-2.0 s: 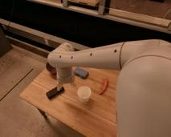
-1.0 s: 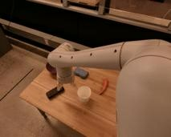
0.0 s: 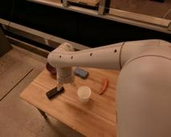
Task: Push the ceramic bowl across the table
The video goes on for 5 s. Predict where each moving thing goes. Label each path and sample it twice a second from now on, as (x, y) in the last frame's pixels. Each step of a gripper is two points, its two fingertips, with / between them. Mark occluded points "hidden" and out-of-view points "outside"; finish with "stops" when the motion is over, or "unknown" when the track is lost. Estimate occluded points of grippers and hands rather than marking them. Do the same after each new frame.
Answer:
robot's right gripper: (60, 90)/(77, 88) (60, 90)/(77, 88) (60, 88)/(77, 87) (65, 83)/(80, 81) (73, 81)/(78, 81) (73, 83)/(78, 83) (73, 83)/(78, 83) (74, 80)/(79, 80) (72, 76)/(77, 75) (72, 76)/(77, 76) (68, 77)/(81, 75)

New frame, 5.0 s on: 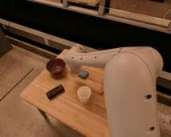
dark purple ceramic bowl: (56, 67) (56, 67) (56, 67) (56, 67) (56, 67) (56, 67) (56, 67) (54, 66) (54, 66) (53, 65) (51, 63)
robot's right gripper: (68, 77)/(81, 75) (61, 84)/(78, 82) (62, 79)/(79, 75) (63, 78)/(76, 75) (68, 75)/(72, 74) (68, 73)/(69, 73) (66, 71)/(67, 70) (64, 69)/(65, 68) (63, 70)/(64, 70) (61, 71)/(62, 70) (59, 67)/(60, 67)

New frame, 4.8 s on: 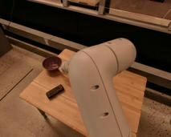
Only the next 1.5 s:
dark purple ceramic bowl: (52, 64) (50, 62) (47, 62) hidden
robot's right gripper: (59, 69)/(60, 68) (59, 66)/(60, 65) (55, 62)/(56, 61) (52, 60)/(52, 59)

